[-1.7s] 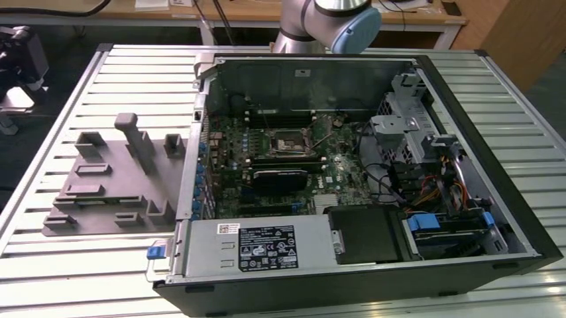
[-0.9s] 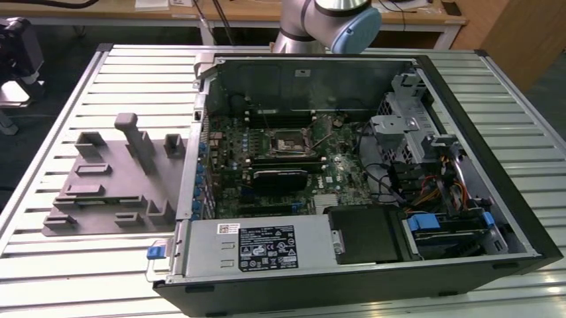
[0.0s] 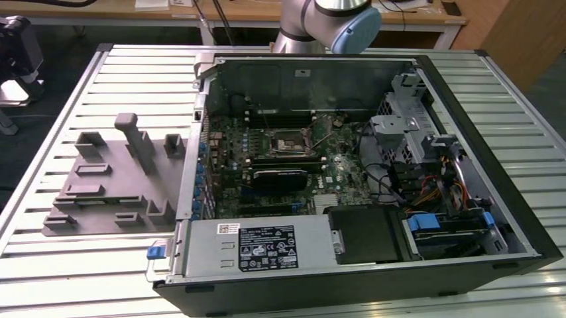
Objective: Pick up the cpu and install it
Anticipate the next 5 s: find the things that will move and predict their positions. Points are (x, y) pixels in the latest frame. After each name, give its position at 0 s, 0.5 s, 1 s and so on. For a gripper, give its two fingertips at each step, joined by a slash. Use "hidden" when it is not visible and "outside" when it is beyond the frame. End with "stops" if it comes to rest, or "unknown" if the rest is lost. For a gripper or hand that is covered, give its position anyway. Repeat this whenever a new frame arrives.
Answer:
silver CPU chip: (10, 92) (15, 92) (20, 92) (26, 92) (31, 92) (38, 91) (47, 91) (55, 90) (63, 89) (71, 89) (79, 88)
gripper: (42, 99)/(7, 100) (46, 99)/(11, 100) (51, 99)/(17, 99) (57, 99)/(23, 99) (64, 98)/(30, 98) (71, 98)/(37, 98) (78, 97)/(44, 98) (85, 97)/(52, 97) (93, 96)/(59, 97) (100, 96)/(67, 96) (107, 95)/(74, 96)

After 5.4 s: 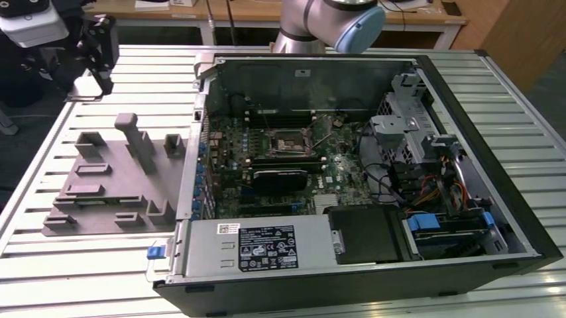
silver CPU chip: (85, 87) (93, 87) (100, 87) (108, 86) (115, 86) (122, 86) (130, 85) (137, 85) (145, 84) (153, 84) (161, 83)
gripper: (113, 95)/(80, 95) (120, 95)/(87, 95) (127, 94)/(94, 94) (134, 94)/(101, 94) (140, 93)/(108, 94) (148, 93)/(115, 93) (154, 93)/(122, 93) (162, 92)/(130, 92) (170, 92)/(138, 92) (178, 91)/(146, 91) (185, 91)/(153, 91)

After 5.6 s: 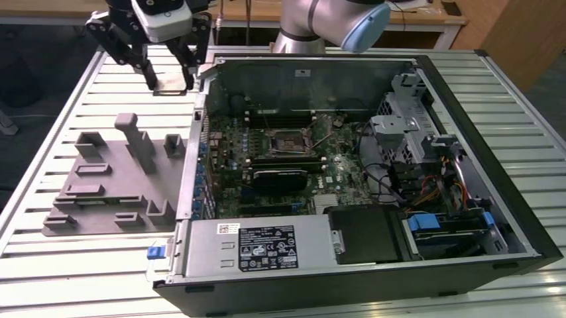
silver CPU chip: (170, 83) (177, 82) (185, 82) (193, 81) (200, 81) (208, 80) (216, 79) (224, 79) (232, 78) (241, 77) (249, 77)
gripper: (194, 90)/(162, 90) (200, 90)/(169, 90) (207, 89)/(176, 89) (214, 89)/(184, 89) (221, 88)/(191, 89) (228, 88)/(198, 88) (236, 87)/(206, 87) (244, 87)/(214, 87) (251, 86)/(222, 86) (260, 86)/(231, 86) (269, 85)/(239, 85)

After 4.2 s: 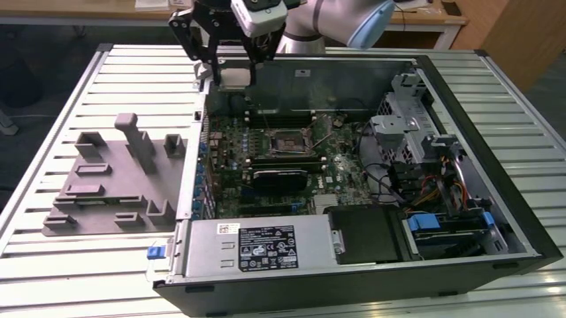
silver CPU chip: (235, 78) (244, 77) (253, 77) (262, 76) (273, 76) (286, 75) (293, 74) (295, 75) (295, 76) (295, 82) (294, 87)
gripper: (255, 86)/(225, 86) (264, 85)/(234, 85) (272, 85)/(243, 85) (281, 84)/(252, 84) (291, 83)/(262, 84) (301, 83)/(273, 83) (309, 82)/(281, 82) (309, 82)/(281, 82) (309, 85)/(281, 85) (308, 90)/(281, 90) (308, 94)/(280, 95)

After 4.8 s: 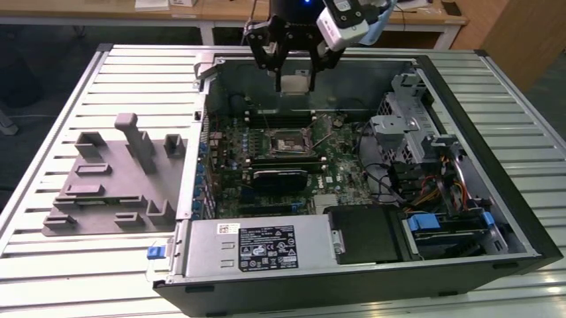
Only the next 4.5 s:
silver CPU chip: (294, 85) (294, 89) (294, 94) (293, 98) (293, 102) (292, 107) (292, 110) (292, 115) (291, 118) (291, 120)
gripper: (308, 93)/(281, 93) (307, 97)/(280, 97) (307, 101)/(280, 101) (306, 105)/(280, 106) (305, 109)/(280, 110) (305, 113)/(279, 114) (304, 117)/(279, 117) (303, 121)/(279, 121) (303, 124)/(279, 125) (302, 128)/(278, 128)

